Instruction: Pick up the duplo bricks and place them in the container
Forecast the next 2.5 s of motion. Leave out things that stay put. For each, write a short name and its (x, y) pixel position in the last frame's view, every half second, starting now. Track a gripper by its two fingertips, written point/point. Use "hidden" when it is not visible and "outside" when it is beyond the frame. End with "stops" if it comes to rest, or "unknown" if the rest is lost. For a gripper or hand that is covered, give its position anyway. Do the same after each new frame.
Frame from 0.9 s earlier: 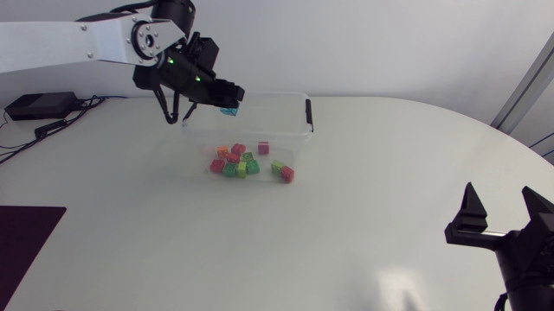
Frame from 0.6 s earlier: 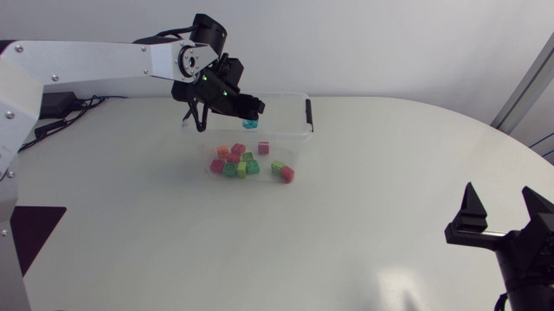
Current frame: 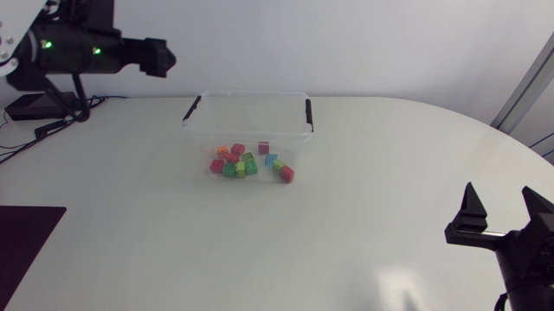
robot's left gripper: (141, 61)/(180, 67) (45, 117)/(95, 124) (39, 140)/(93, 148) (31, 150)/(87, 156) (46, 166)/(100, 171) (69, 190)/(118, 193)
robot's right gripper: (460, 187)/(520, 191) (460, 187)/(520, 191) (475, 188)/(536, 195) (501, 191)/outside (485, 190)/(545, 200) (436, 192)/(485, 192)

